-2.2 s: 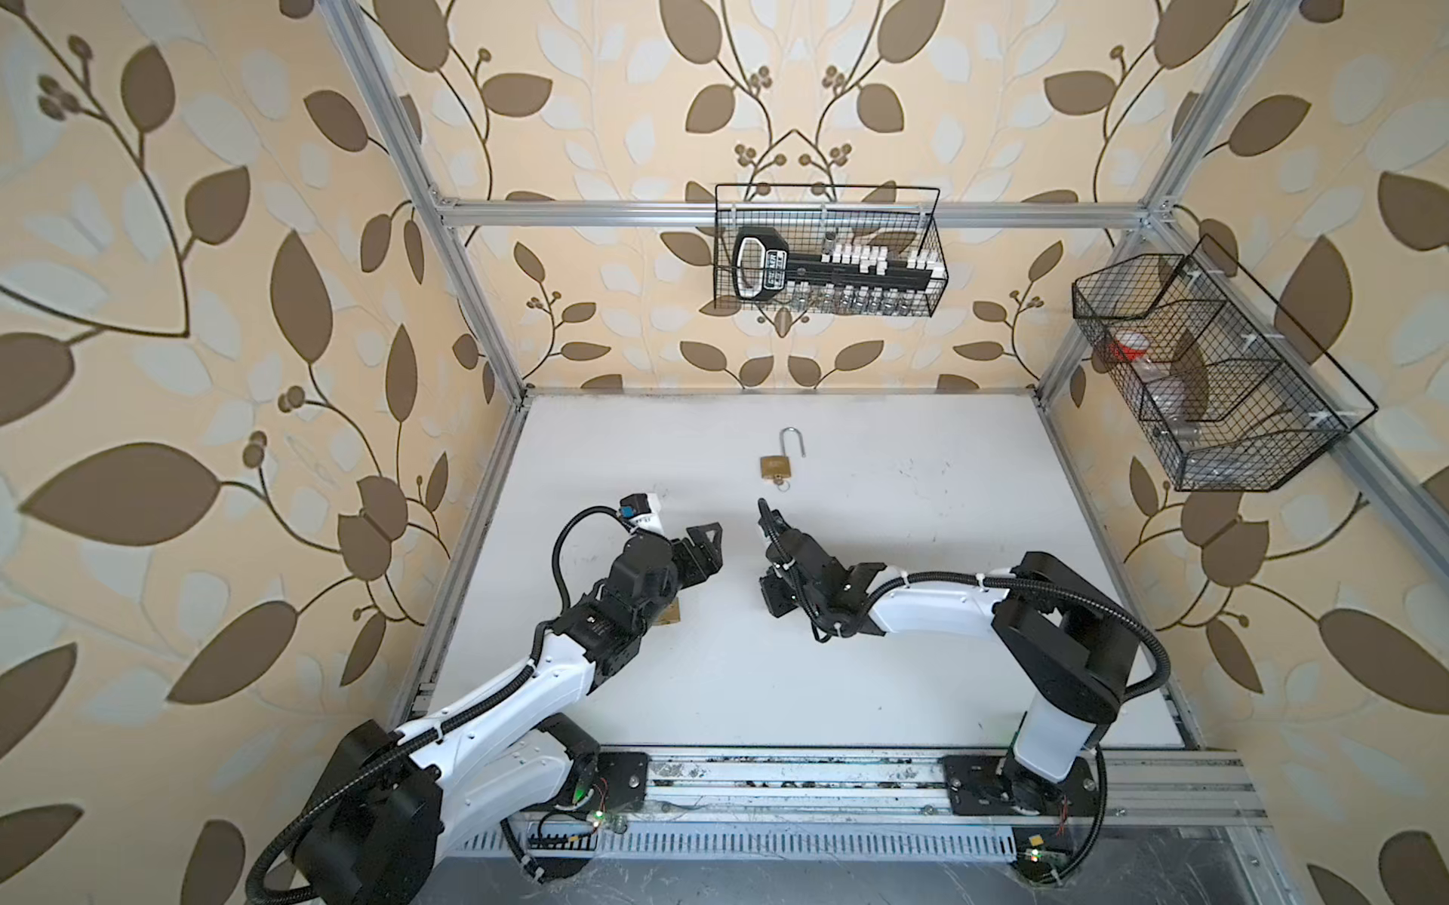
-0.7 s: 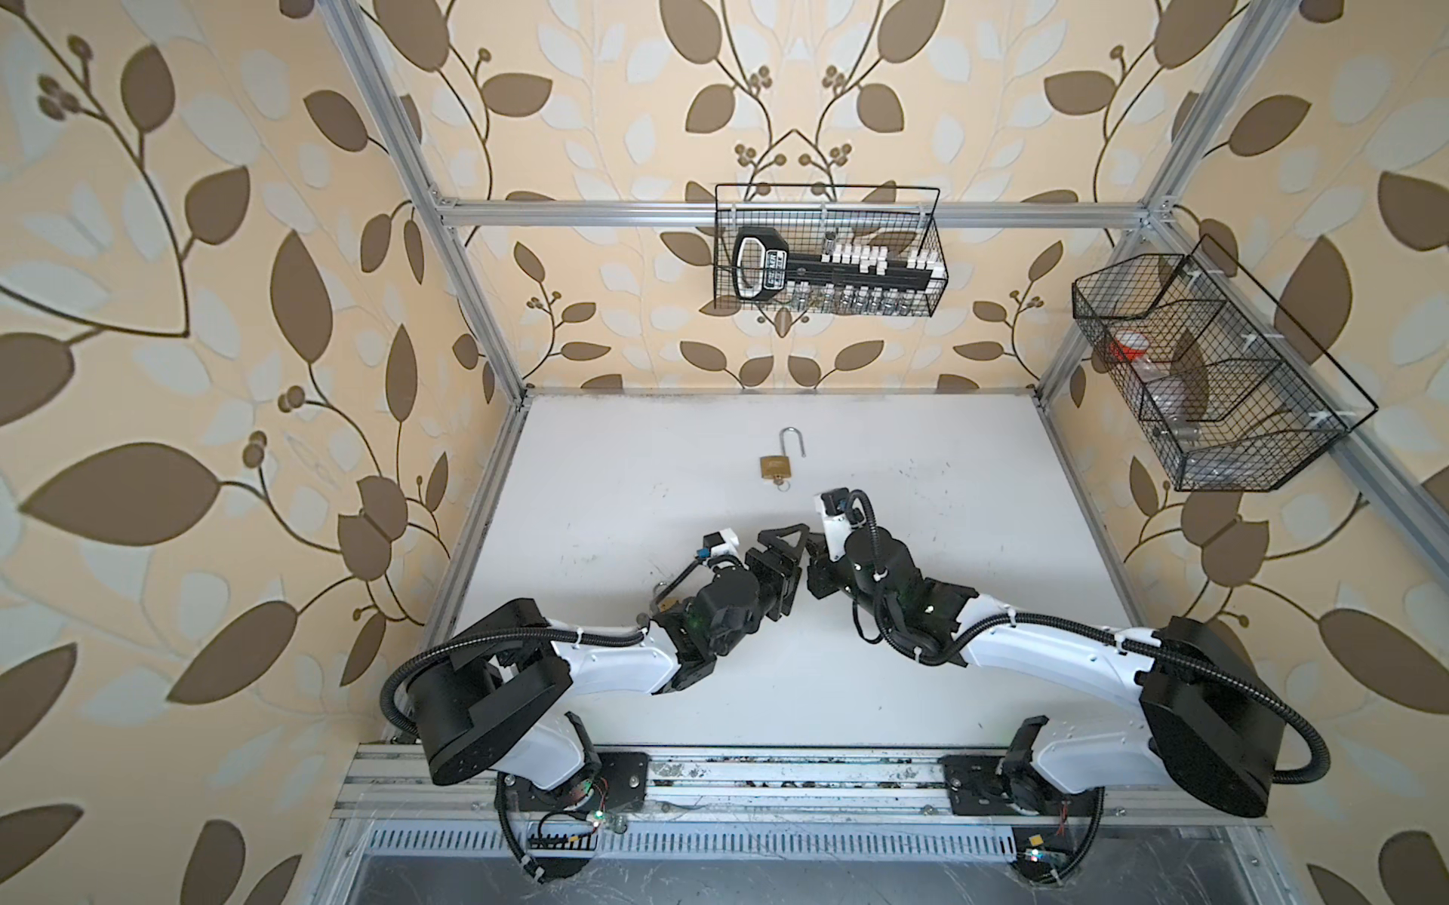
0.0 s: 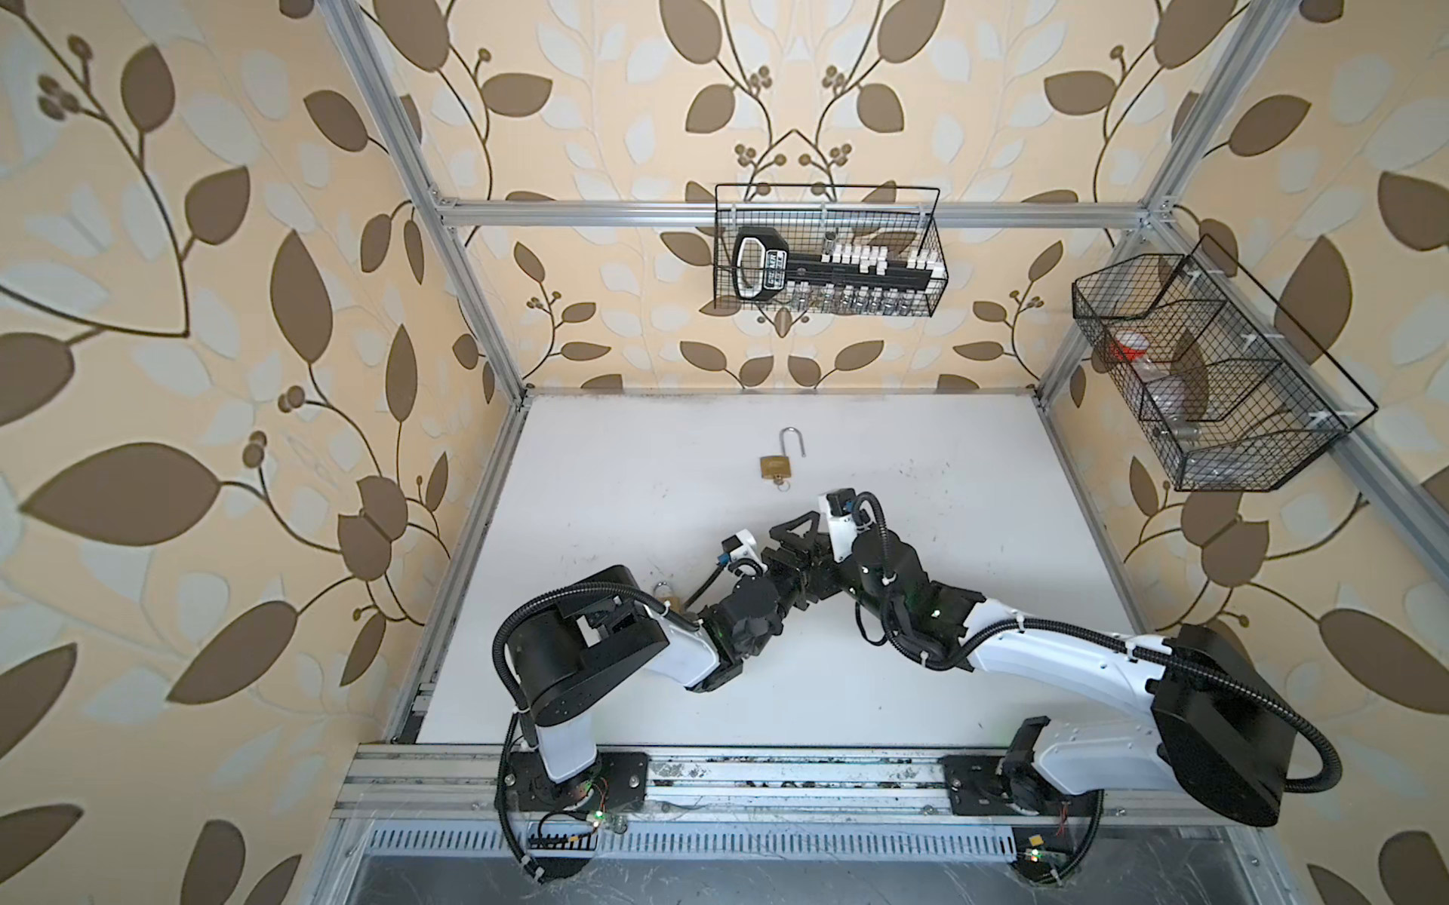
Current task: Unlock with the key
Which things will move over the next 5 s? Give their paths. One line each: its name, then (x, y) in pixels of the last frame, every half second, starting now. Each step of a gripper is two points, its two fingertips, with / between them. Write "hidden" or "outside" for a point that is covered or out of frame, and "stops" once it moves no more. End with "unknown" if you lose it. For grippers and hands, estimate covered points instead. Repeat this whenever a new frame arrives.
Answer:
small metal key: (808, 534) (808, 532) (808, 529) (811, 529) (813, 525) (815, 525) (817, 523) (776, 514) (770, 534) (781, 540) (789, 546)
robot's left gripper: (820, 553)/(817, 516) (815, 544)/(809, 515) (815, 541)/(808, 512) (812, 535)/(806, 513) (812, 532)/(808, 518) (814, 527)/(814, 524) (814, 518)/(814, 517) (766, 506)/(767, 505) (770, 526)/(771, 527) (784, 534)/(784, 534) (792, 541)/(792, 541)
robot's right gripper: (806, 537)/(807, 536) (805, 536)/(806, 536) (806, 538)/(807, 537) (810, 534)/(811, 533) (818, 530)/(819, 530) (820, 529)/(822, 529) (828, 529)/(842, 526) (839, 531)/(859, 526) (794, 565)/(809, 550) stops

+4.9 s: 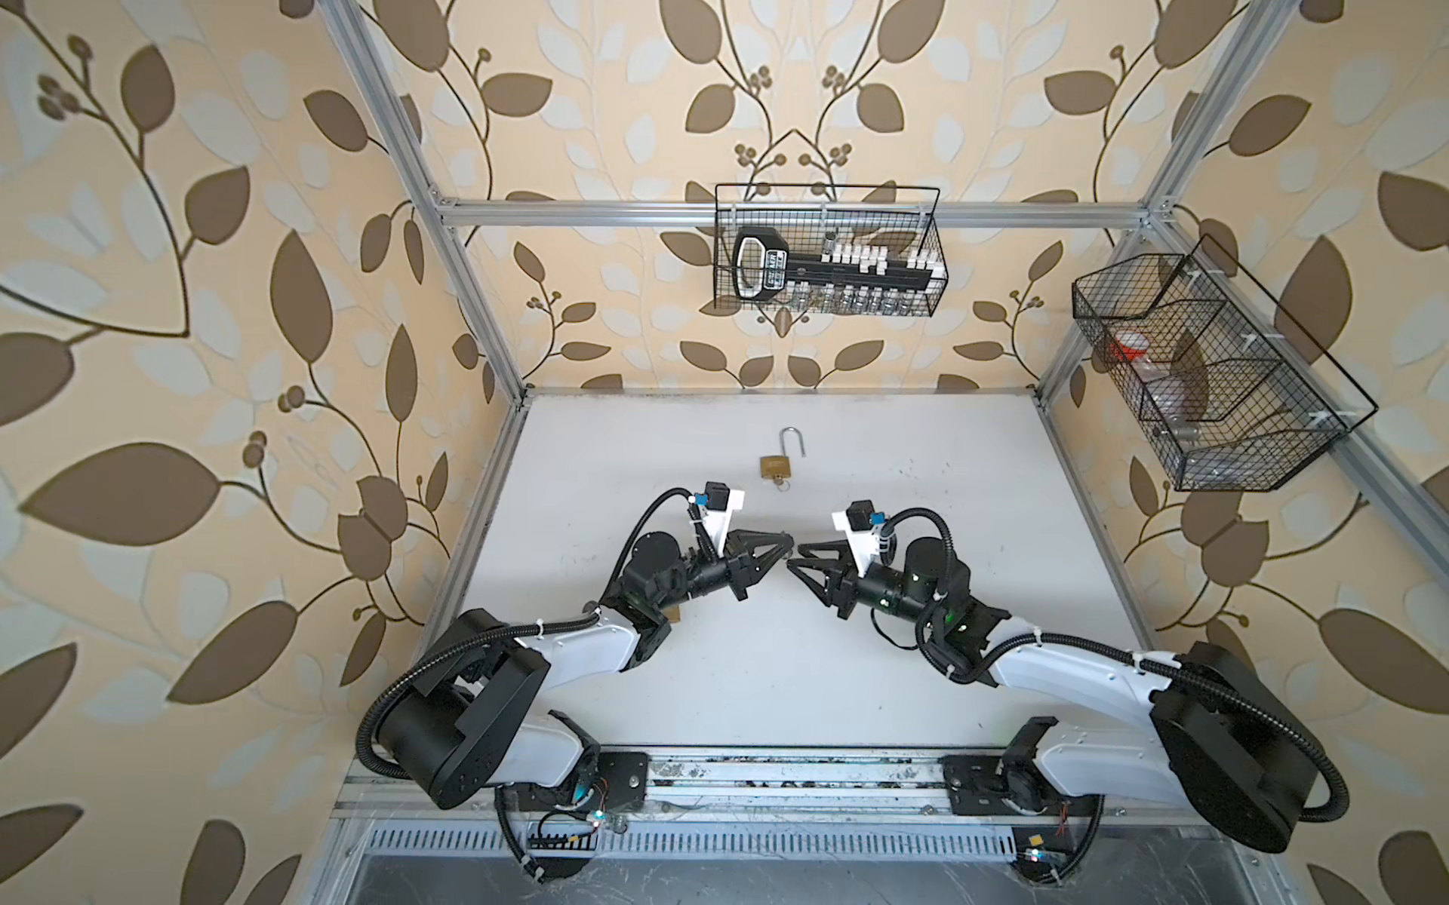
robot's right gripper: (789, 563)/(799, 551) (787, 565)/(797, 553) (789, 563)/(794, 556) (793, 560)/(793, 558) (796, 555)/(796, 555) (795, 557)/(795, 556) (794, 559)/(794, 558) (786, 561)/(787, 560) (786, 561)/(787, 560) (798, 555)/(814, 538) (805, 554)/(823, 534)

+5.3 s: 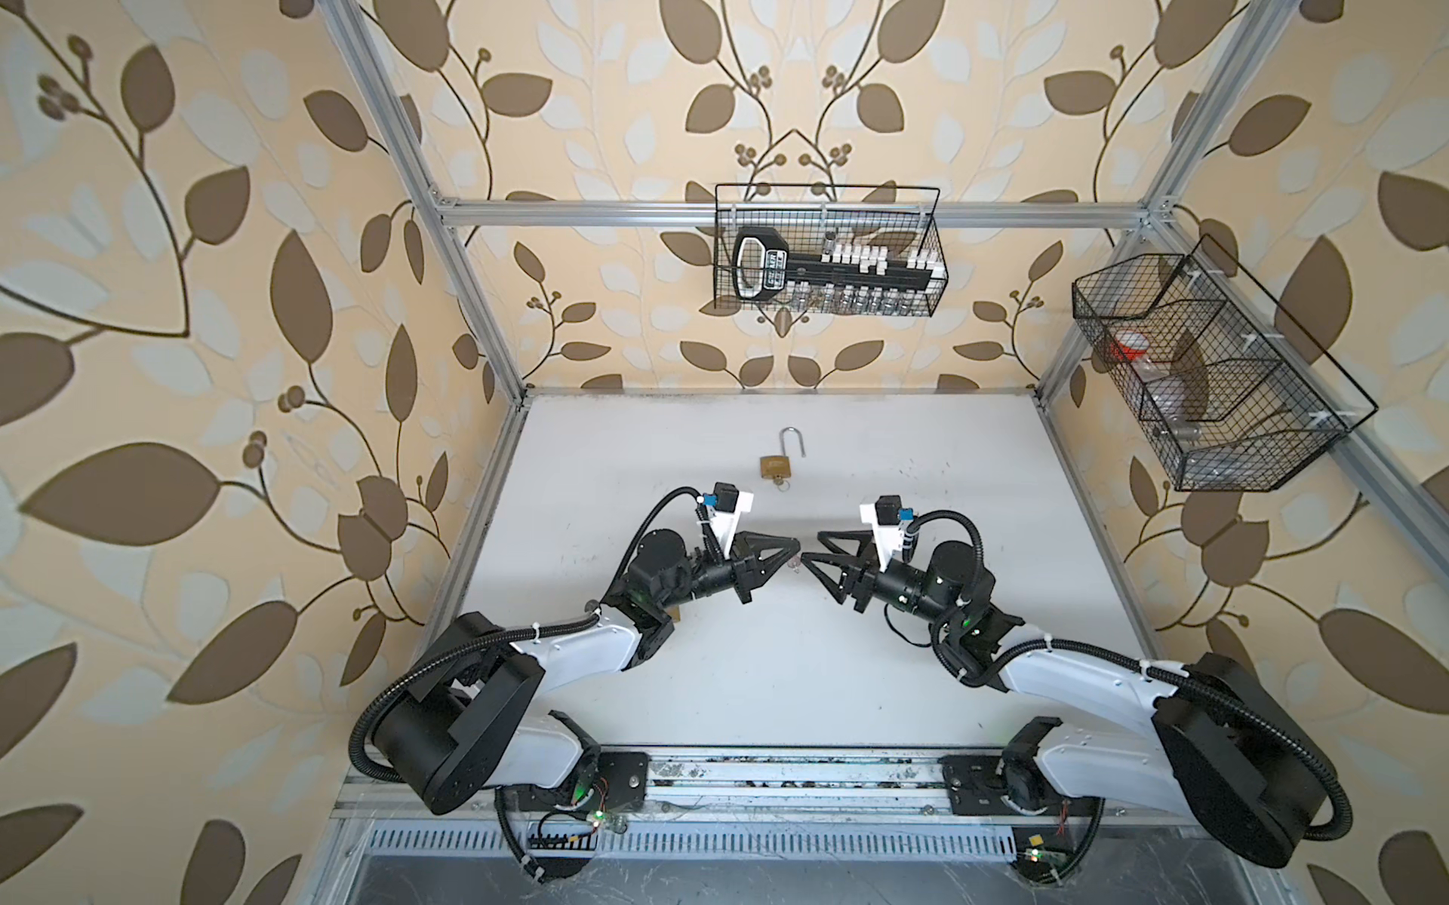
brass padlock: (666, 604) (666, 604) (666, 604) (666, 604) (666, 604) (666, 604) (666, 604) hidden hidden hidden (731, 550)
robot's left gripper: (798, 545)/(799, 546) (800, 546)/(800, 547) (800, 545)/(801, 546) (797, 540)/(798, 541) (796, 538)/(797, 538) (749, 520)/(786, 539) (648, 549)/(705, 538) (631, 619)/(682, 613) (641, 617)/(683, 610) (652, 612)/(678, 606) (696, 580)/(720, 571)
robot's right gripper: (803, 556)/(818, 538) (794, 564)/(805, 548) (789, 563)/(794, 554) (789, 563)/(794, 555) (792, 561)/(792, 560) (800, 551)/(801, 550) (811, 563)/(812, 563) (801, 586)/(801, 585) stops

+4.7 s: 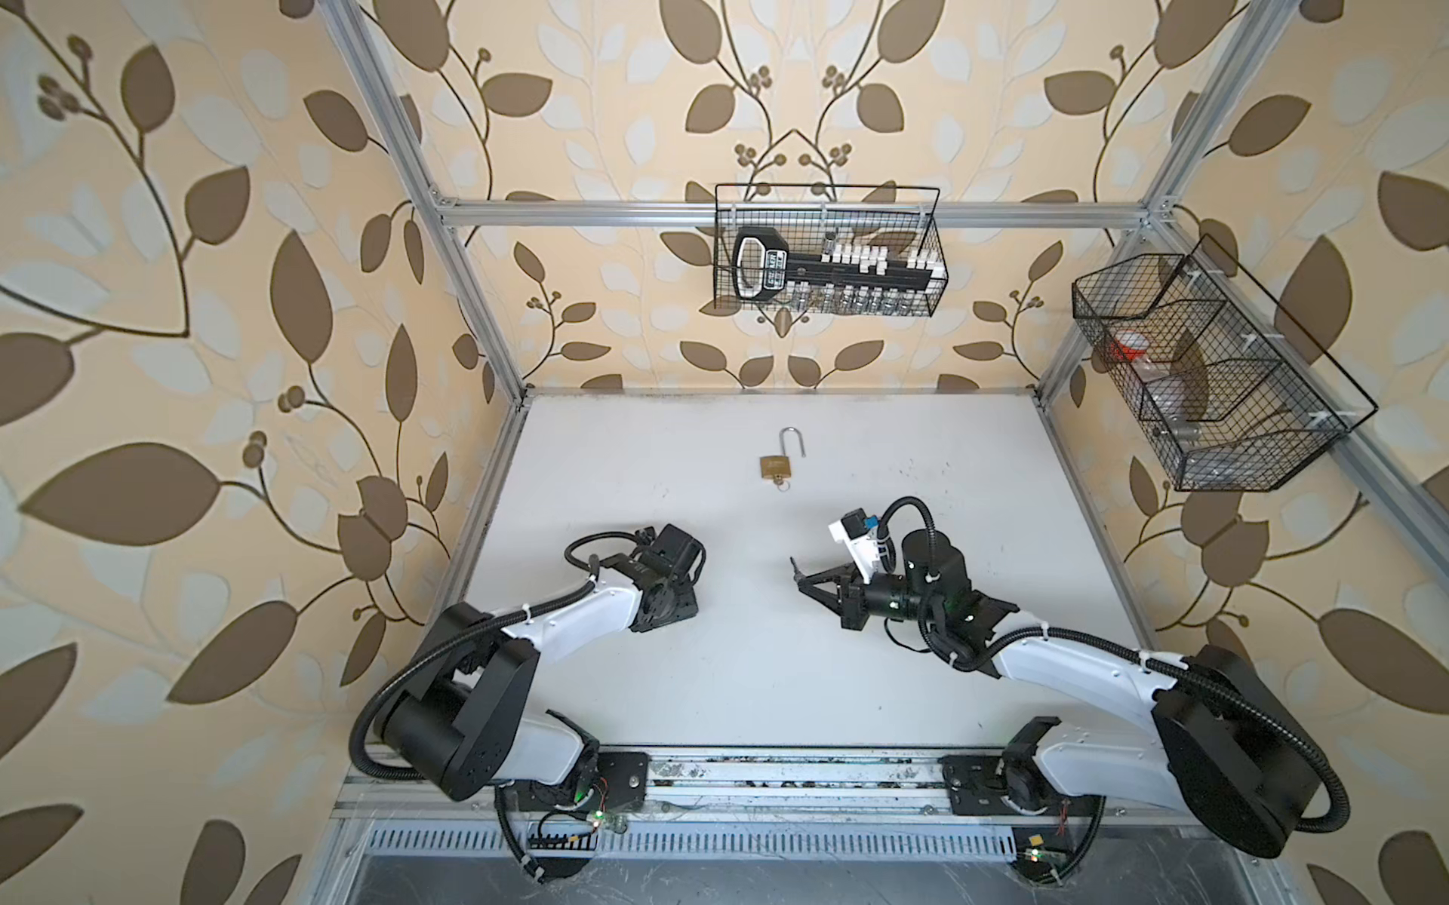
small metal key: (795, 570) (811, 561) (815, 527) (806, 543) (797, 559) (788, 575) (791, 568) stops
brass padlock: hidden (731, 550) (722, 532) (740, 532) (757, 533) (774, 534) stops
robot's left gripper: (658, 611)/(684, 603) (720, 555)/(742, 546) (712, 539)/(731, 528) (711, 533)/(726, 523) (754, 531)/(767, 526) (769, 533)/(784, 531) (765, 533)/(782, 530) (770, 533)/(787, 530) stops
robot's right gripper: (800, 586)/(801, 585) (816, 578)/(817, 577) (818, 542)/(819, 542) (792, 585)/(793, 585) (789, 582)/(790, 581) (792, 579)/(793, 579) (795, 573)/(796, 573) stops

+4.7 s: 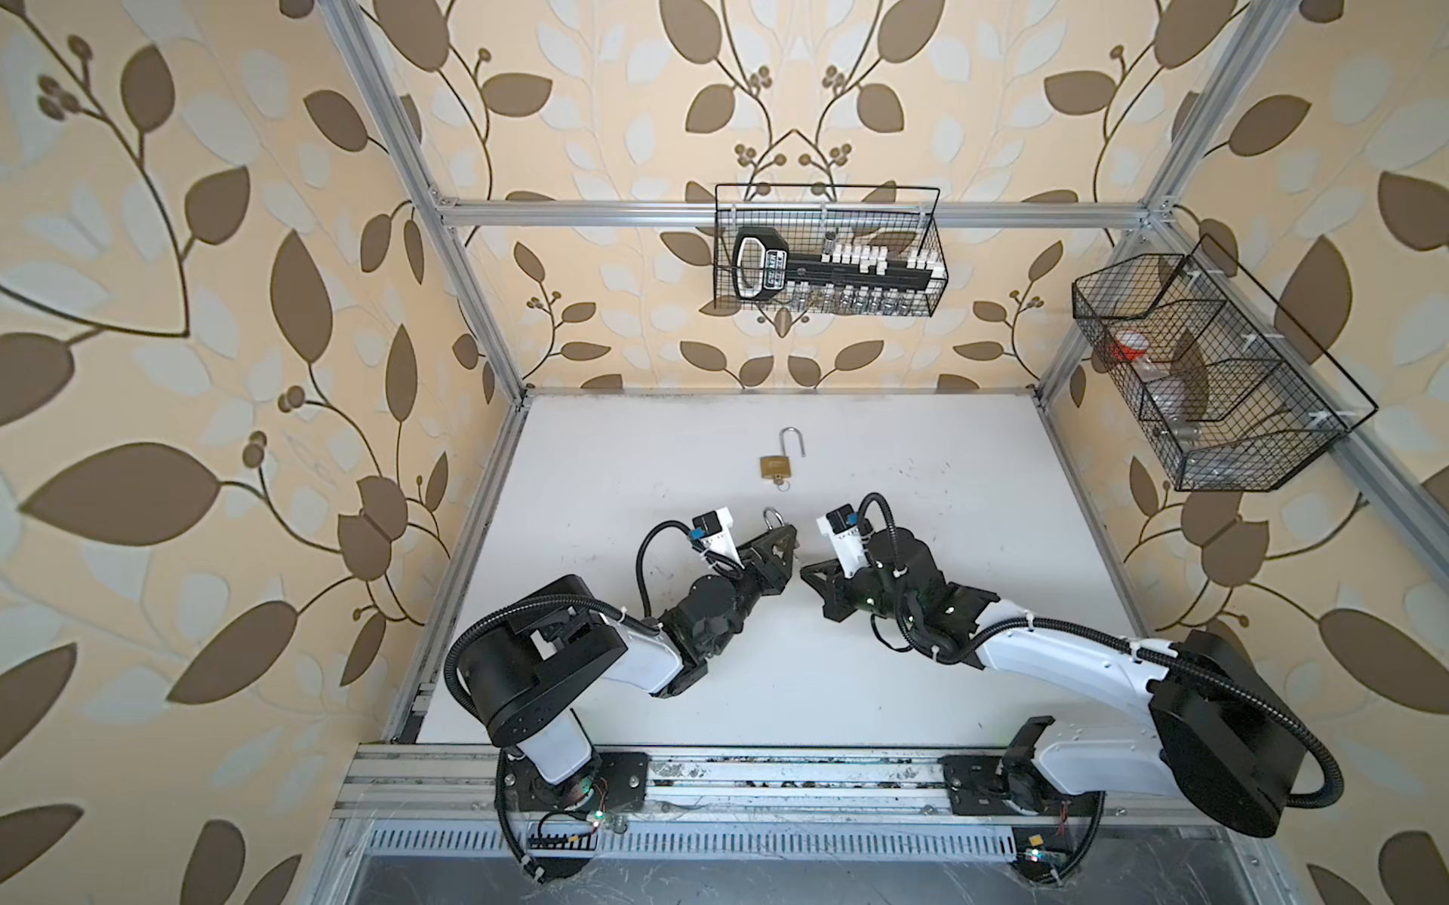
small metal key: (799, 568) (801, 569) (803, 569) (807, 565) (810, 558) (804, 566) (795, 577) (777, 581) (749, 575) stops
brass padlock: (781, 534) (783, 538) (786, 540) (784, 541) (770, 548) (755, 555) (740, 562) (727, 569) (718, 574) stops
robot's left gripper: (776, 534)/(793, 531) (777, 540)/(796, 536) (783, 538)/(801, 533) (782, 554)/(799, 548) (772, 556)/(790, 549) (761, 541)/(769, 529) (745, 563)/(741, 546) (729, 570)/(720, 552) (722, 578)/(715, 558) stops
robot's right gripper: (803, 572)/(804, 572) (806, 576)/(807, 575) (802, 580)/(802, 580) (815, 570)/(816, 570) (817, 560)/(818, 559) (840, 563)/(841, 563) (829, 587)/(831, 586) (782, 586)/(783, 585) (752, 582)/(753, 581) (752, 573)/(753, 573) (742, 580)/(744, 579)

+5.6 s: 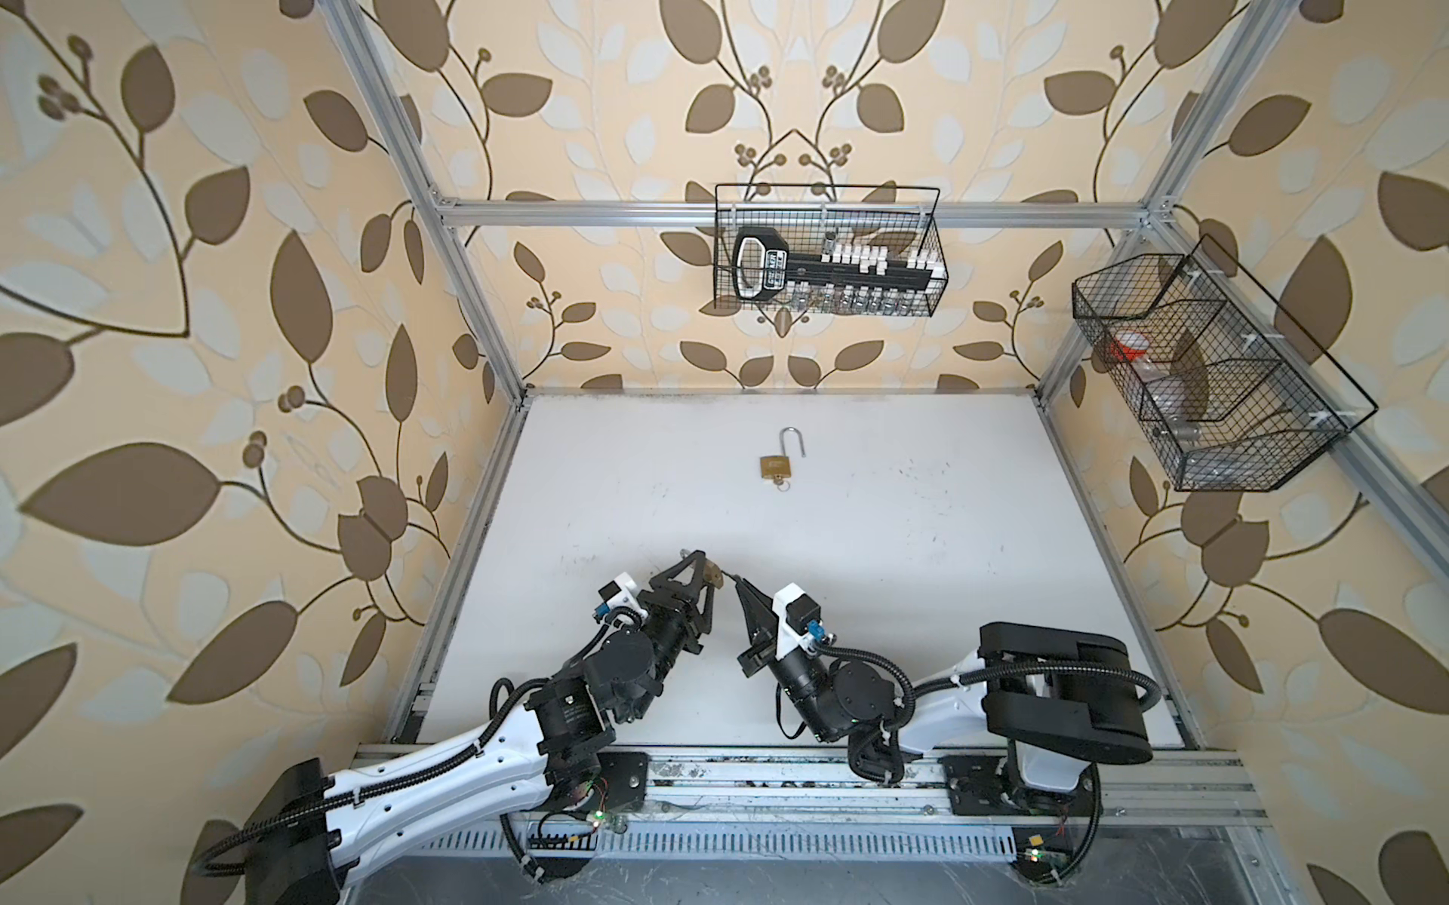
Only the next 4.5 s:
robot's right gripper: (738, 584)/(739, 583) (736, 589)/(737, 588) (739, 582)/(740, 581) (730, 586)/(732, 586) (724, 581)/(726, 581) (719, 586)/(721, 585) (719, 581)/(721, 580) (719, 578)/(720, 577) stops

